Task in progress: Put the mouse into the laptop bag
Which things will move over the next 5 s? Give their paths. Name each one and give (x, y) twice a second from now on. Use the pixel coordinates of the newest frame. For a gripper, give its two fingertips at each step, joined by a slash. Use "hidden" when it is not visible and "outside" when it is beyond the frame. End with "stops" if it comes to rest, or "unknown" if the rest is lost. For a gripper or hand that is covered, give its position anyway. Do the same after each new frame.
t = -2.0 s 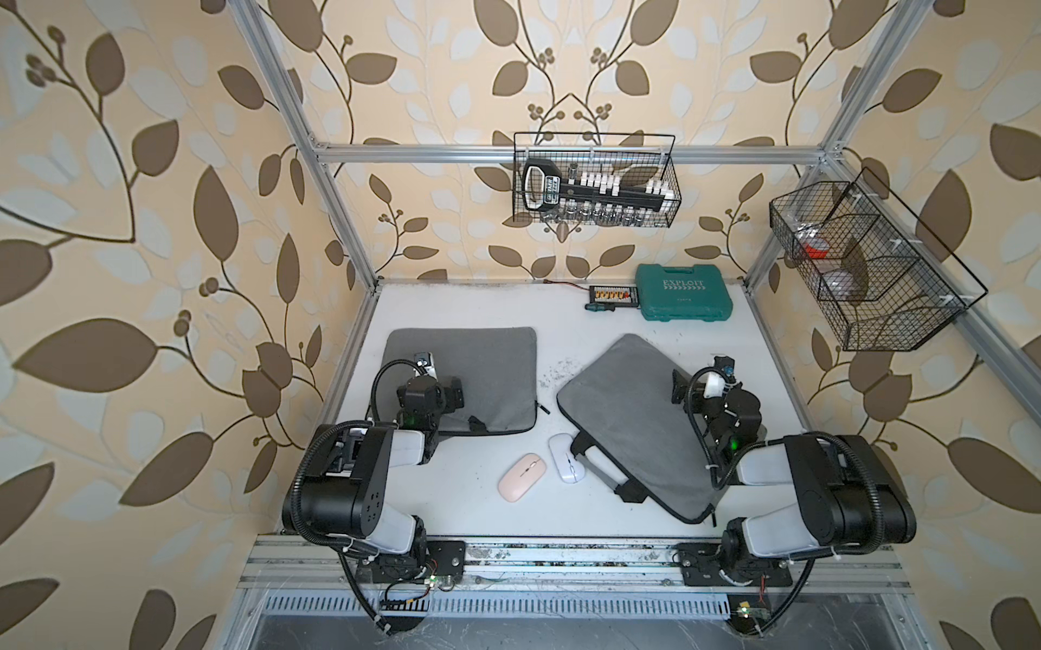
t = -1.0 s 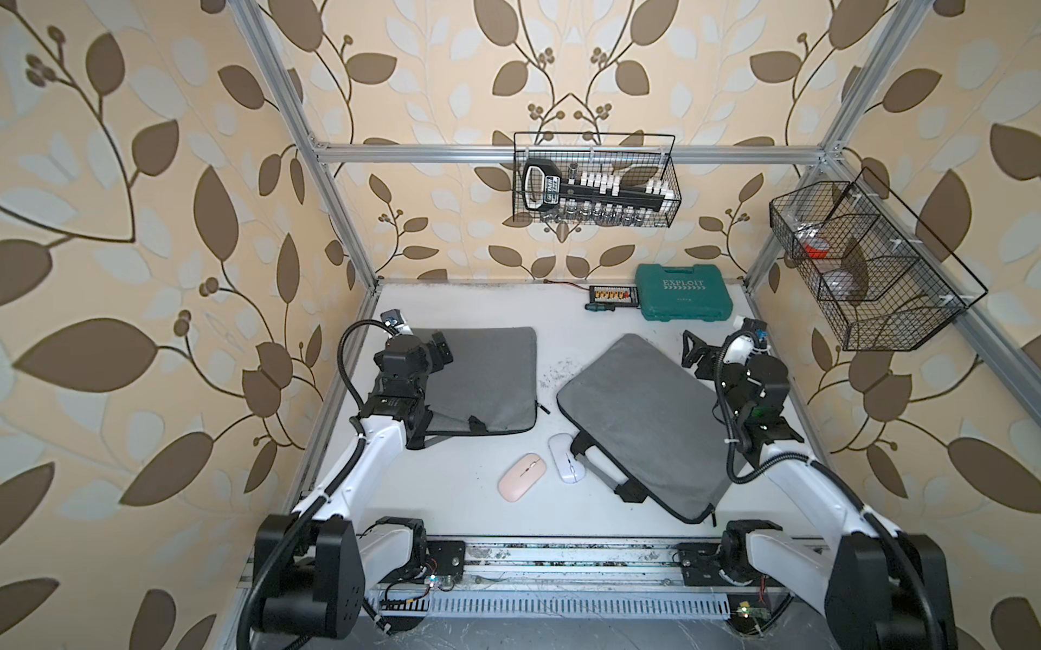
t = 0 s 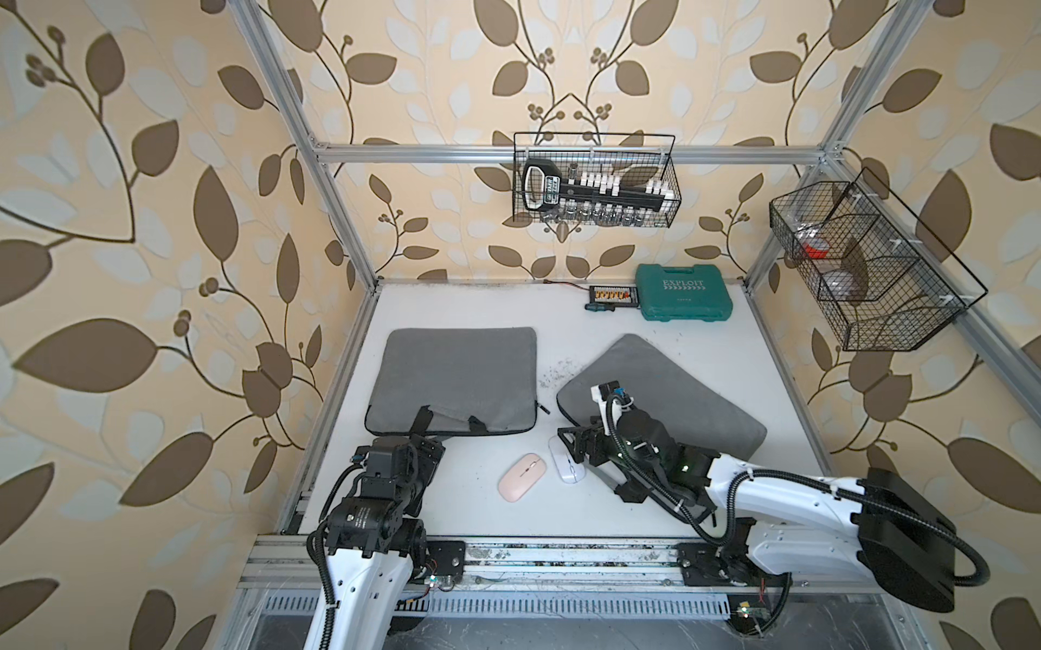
grey laptop bag: (454, 380) (454, 380) (454, 380) (454, 380) (454, 380) (454, 380) (453, 381) (448, 383) (459, 374) (454, 372) (454, 357)
robot's left gripper: (421, 486)/(439, 444) (433, 488)/(450, 446) (429, 467)/(444, 426) (413, 466)/(429, 425) (405, 452)/(424, 413) (402, 446)/(422, 409) (410, 448)/(430, 409) (439, 447)/(453, 412) (448, 420)/(450, 414) (438, 445)/(447, 410) (416, 468)/(429, 426)
robot's right gripper: (560, 431)/(589, 421) (553, 433)/(585, 425) (543, 428)/(563, 421) (533, 424)/(549, 417) (537, 420)/(553, 412) (538, 414)/(540, 413) (535, 418)/(536, 417) (523, 432)/(524, 431) (502, 456)/(503, 455) (509, 438)/(510, 437) (537, 382)/(539, 382)

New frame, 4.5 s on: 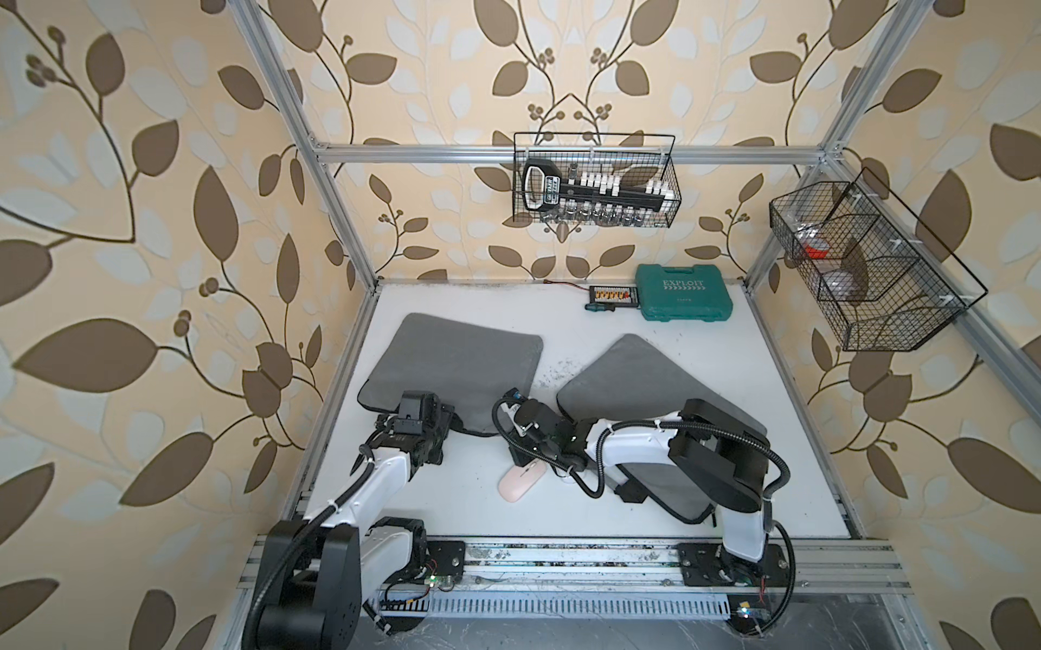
grey laptop bag: (454, 372) (454, 357) (467, 352) (472, 350) (470, 350) (463, 365) (450, 371) (441, 373) (443, 374) stops
robot's left gripper: (438, 445)/(447, 410) (416, 468)/(429, 426) (404, 450)/(421, 410) (417, 423)/(432, 391) (427, 401)/(430, 395) (414, 426)/(415, 420) (407, 462)/(415, 428) (421, 464)/(437, 422) (436, 453)/(442, 441) (443, 450)/(444, 447) (446, 451)/(447, 448)
robot's right gripper: (509, 438)/(510, 437) (537, 382)/(539, 382) (548, 373)/(549, 373) (562, 356)/(564, 356) (548, 366)/(549, 366) (552, 386)/(554, 386) (536, 372)/(537, 372) (532, 357)/(534, 357) (538, 362)/(539, 362) (544, 369)/(545, 369) (536, 370)/(537, 370)

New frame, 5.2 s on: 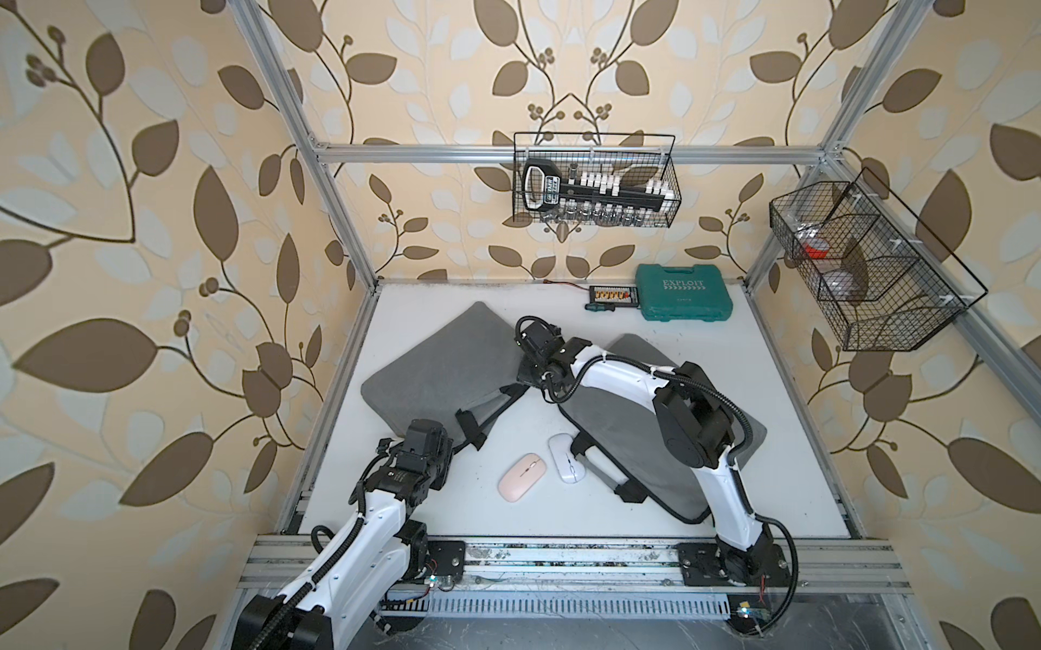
grey laptop bag: (451, 374) (455, 374) (471, 369) (481, 364) (483, 363) (484, 365) (484, 372) (474, 363) (469, 353) (470, 354) (473, 360)
robot's left gripper: (445, 452)/(446, 448) (444, 454)/(446, 447) (438, 462)/(452, 422) (460, 421)/(463, 413) (462, 420)/(465, 414) (458, 423)/(460, 418) (452, 428)/(454, 422) (444, 450)/(452, 418) (434, 452)/(448, 413) (448, 421)/(454, 410) (441, 423)/(441, 421)
robot's right gripper: (529, 377)/(530, 378) (551, 373)/(553, 374) (567, 343)/(568, 343) (563, 347)/(564, 347) (548, 372)/(549, 372) (520, 416)/(521, 416) (510, 437)/(511, 437) (515, 420)/(516, 420) (524, 387)/(525, 387) (525, 392)/(526, 392) (500, 434)/(501, 434)

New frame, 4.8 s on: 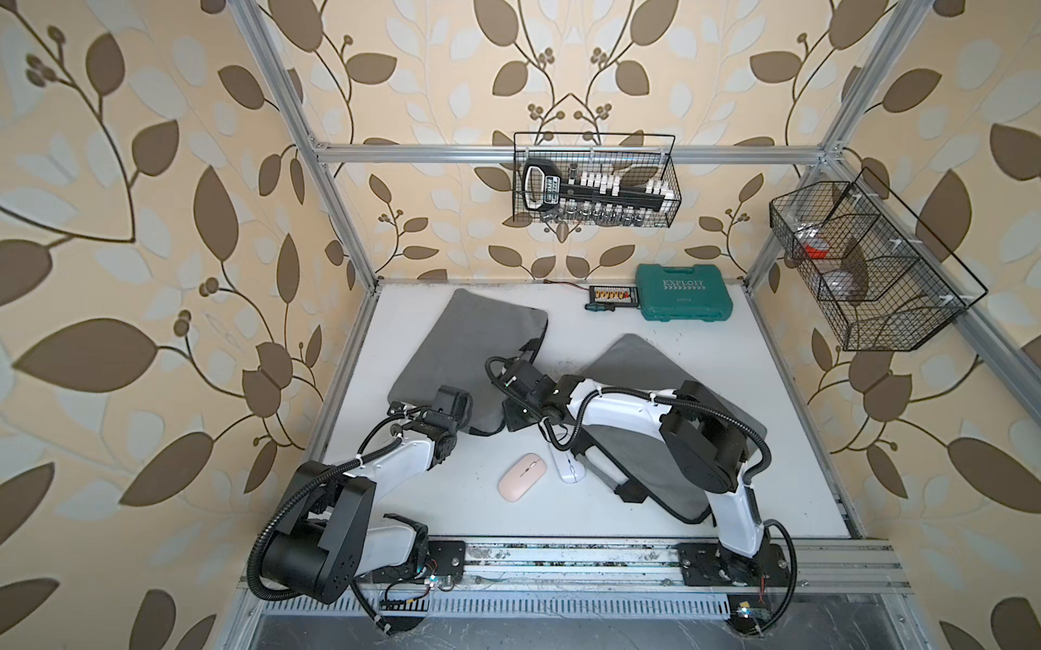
grey laptop bag: (470, 359) (478, 360) (485, 347) (488, 341) (494, 344) (475, 351) (463, 354) (462, 354) (462, 358) (453, 372) (447, 377)
robot's left gripper: (443, 422)/(443, 420) (432, 435)/(443, 408) (419, 432)/(431, 393) (438, 409)/(446, 387) (440, 393)/(440, 391) (431, 419)/(432, 415) (417, 453)/(430, 414) (436, 418)/(444, 396) (442, 410)/(443, 408) (412, 425)/(427, 393) (404, 398)/(427, 361)
robot's right gripper: (509, 415)/(511, 415) (513, 425)/(515, 425) (547, 392)/(548, 392) (549, 388)/(550, 388) (540, 410)/(542, 410) (526, 412)/(527, 412) (544, 380)/(545, 380) (548, 378)/(550, 378) (537, 390)/(538, 390) (516, 428)/(517, 428) (471, 457)/(473, 457)

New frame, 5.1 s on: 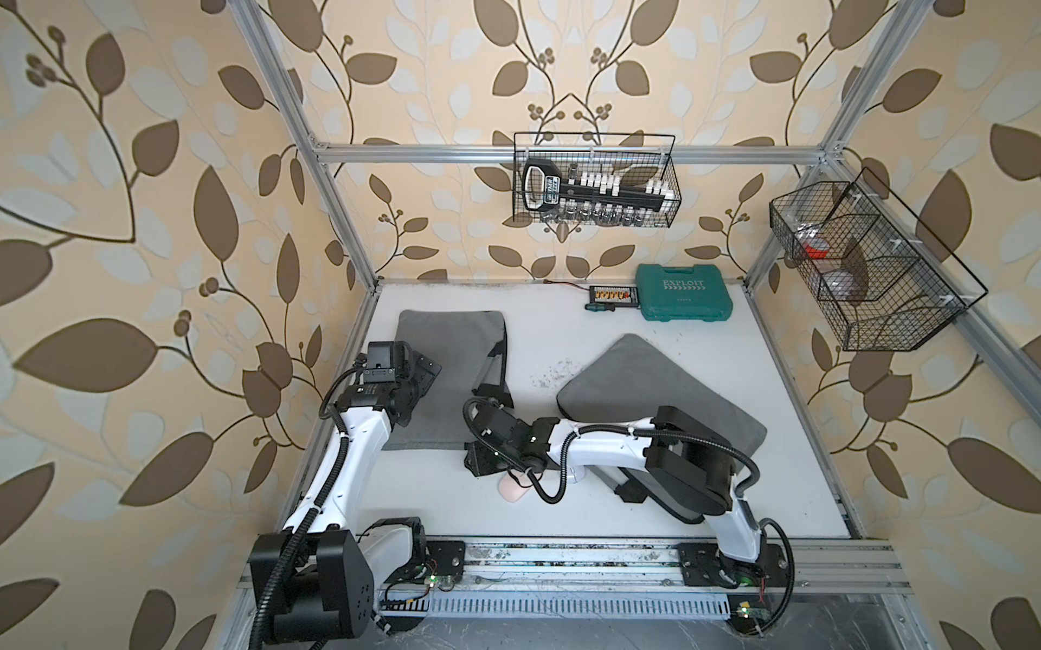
robot's left gripper: (410, 403)/(433, 366) (423, 409)/(447, 373) (415, 415)/(439, 381) (402, 421)/(431, 387) (403, 421)/(432, 387) (406, 421)/(435, 388) (408, 421)/(437, 387) (425, 414)/(451, 381) (460, 390)/(490, 361) (463, 384)/(496, 371) (476, 379)/(481, 377)
robot's right gripper: (465, 462)/(482, 459) (530, 462)/(565, 448) (572, 482)/(602, 471) (543, 475)/(575, 462) (558, 489)/(587, 477) (549, 463)/(579, 453) (544, 453)/(565, 446) (548, 457)/(568, 450) (546, 432)/(567, 427) (543, 429)/(563, 424) (538, 431)/(558, 426)

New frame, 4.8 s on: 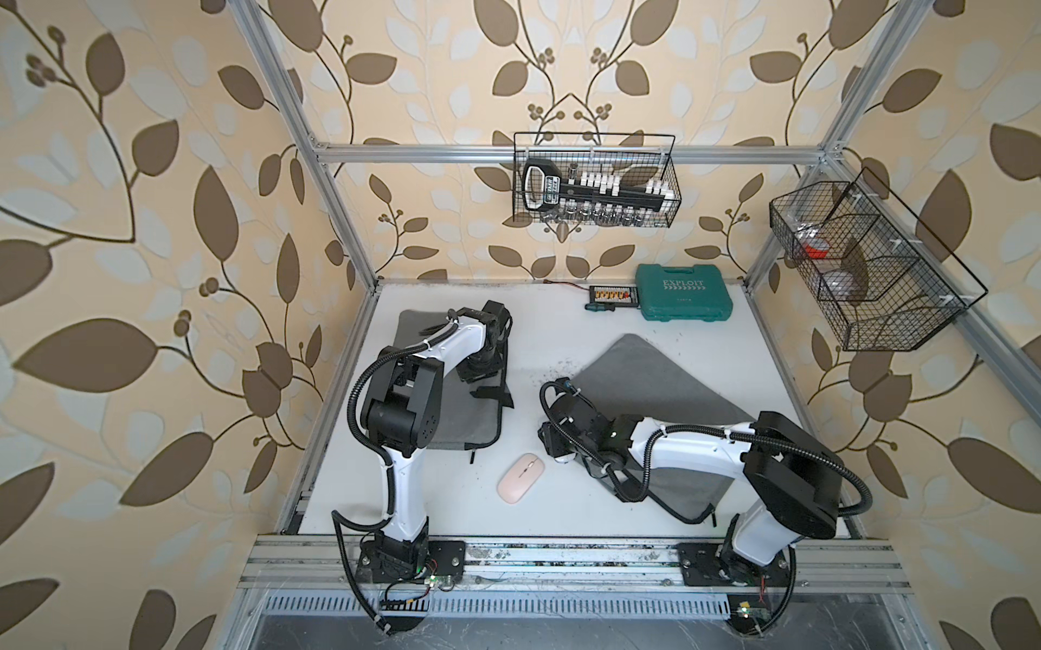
white computer mouse: (560, 444) (555, 439) (549, 391) (529, 370) hidden hidden hidden hidden hidden hidden hidden
robot's left gripper: (472, 380)/(484, 377) (478, 380)/(480, 379) (497, 366)/(499, 365) (505, 365)/(507, 364) (515, 363)/(517, 362) (522, 362)/(524, 361) (522, 361)/(524, 361) (523, 364)/(525, 363) (523, 364)/(525, 363) (523, 364)/(525, 364) (484, 369)/(523, 353)
robot's right gripper: (541, 433)/(561, 428) (537, 426)/(556, 422) (533, 373)/(551, 374) (510, 352)/(527, 355) (500, 349)/(516, 354) (498, 342)/(513, 348) (496, 345)/(518, 353) (513, 356)/(521, 359) (509, 360)/(512, 361) (502, 361)/(512, 363) (542, 369)/(563, 373)

